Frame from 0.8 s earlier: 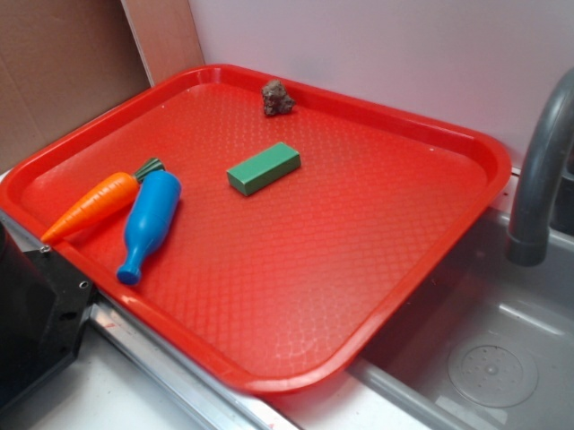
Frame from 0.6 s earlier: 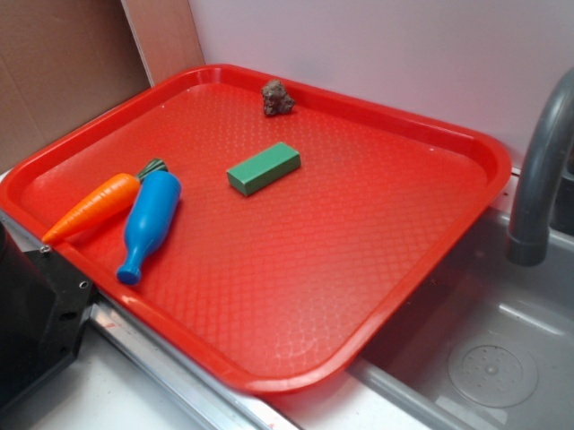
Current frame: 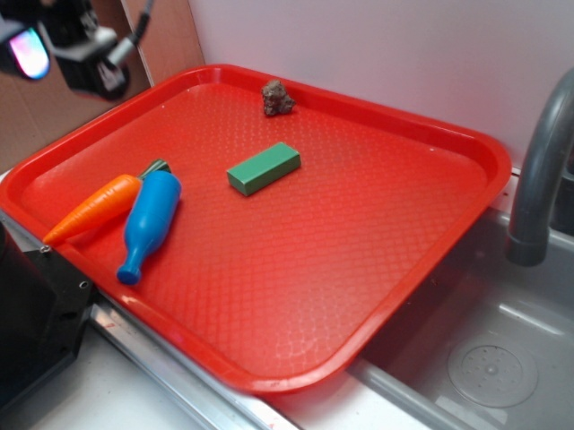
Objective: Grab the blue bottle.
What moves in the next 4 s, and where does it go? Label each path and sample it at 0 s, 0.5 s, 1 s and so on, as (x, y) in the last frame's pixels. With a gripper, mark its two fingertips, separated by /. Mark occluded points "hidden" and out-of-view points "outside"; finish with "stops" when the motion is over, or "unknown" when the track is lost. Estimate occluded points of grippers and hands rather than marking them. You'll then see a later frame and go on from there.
blue bottle: (150, 223) (150, 223) (165, 214) (178, 204) (182, 203) (183, 201) (149, 180) (108, 156) (83, 142)
orange toy carrot: (107, 202) (104, 201) (96, 197) (88, 193) (81, 190) (78, 188) (81, 189) (84, 189) (86, 190)
robot's right gripper: (49, 77)/(110, 92) (118, 196)/(181, 206) (135, 235)/(198, 247) (135, 233)/(195, 245) (150, 174)/(199, 200) (165, 173)/(210, 200) (206, 204)/(248, 227) (182, 194)/(215, 214) (104, 63)/(142, 80)

